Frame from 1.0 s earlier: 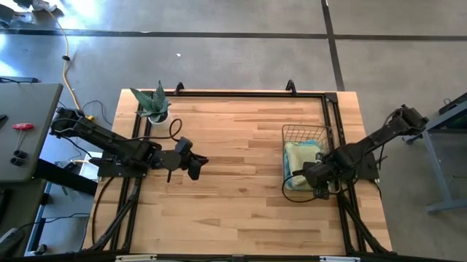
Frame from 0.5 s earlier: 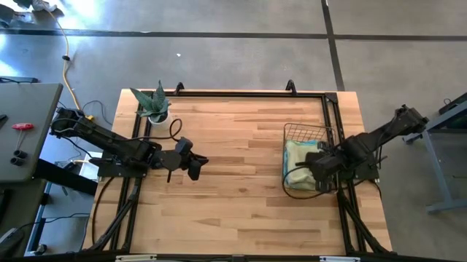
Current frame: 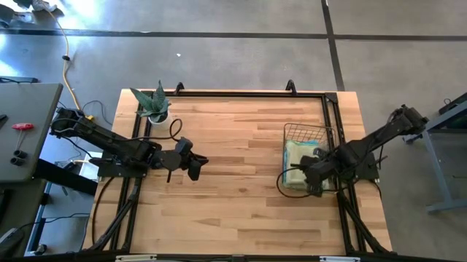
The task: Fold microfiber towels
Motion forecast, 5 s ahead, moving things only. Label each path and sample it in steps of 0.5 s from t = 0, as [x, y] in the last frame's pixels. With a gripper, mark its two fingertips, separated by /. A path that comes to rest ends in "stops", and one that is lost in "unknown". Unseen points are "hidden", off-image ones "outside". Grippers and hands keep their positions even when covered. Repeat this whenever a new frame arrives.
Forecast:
robot's left gripper: [207, 159]/[209, 161] [207, 159]/[209, 161] [206, 153]/[207, 155] [184, 124]/[185, 128] [168, 112]/[169, 115] [166, 111]/[167, 113] [169, 117]/[170, 119] [173, 123]/[174, 125] [175, 125]/[176, 127] [179, 129]/[181, 131] [186, 134]/[187, 136]
robot's right gripper: [305, 180]/[306, 172] [303, 176]/[305, 168] [293, 157]/[295, 148] [296, 140]/[298, 132] [292, 134]/[295, 127] [295, 129]/[298, 123] [297, 127]/[300, 122] [296, 125]/[300, 119] [293, 127]/[296, 122] [292, 130]/[294, 125] [290, 132]/[293, 127]

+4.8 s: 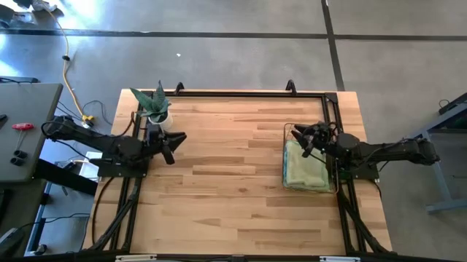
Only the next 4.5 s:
robot's left gripper: [186, 134]/[187, 136] [186, 137]/[187, 139] [187, 142]/[188, 144] stops

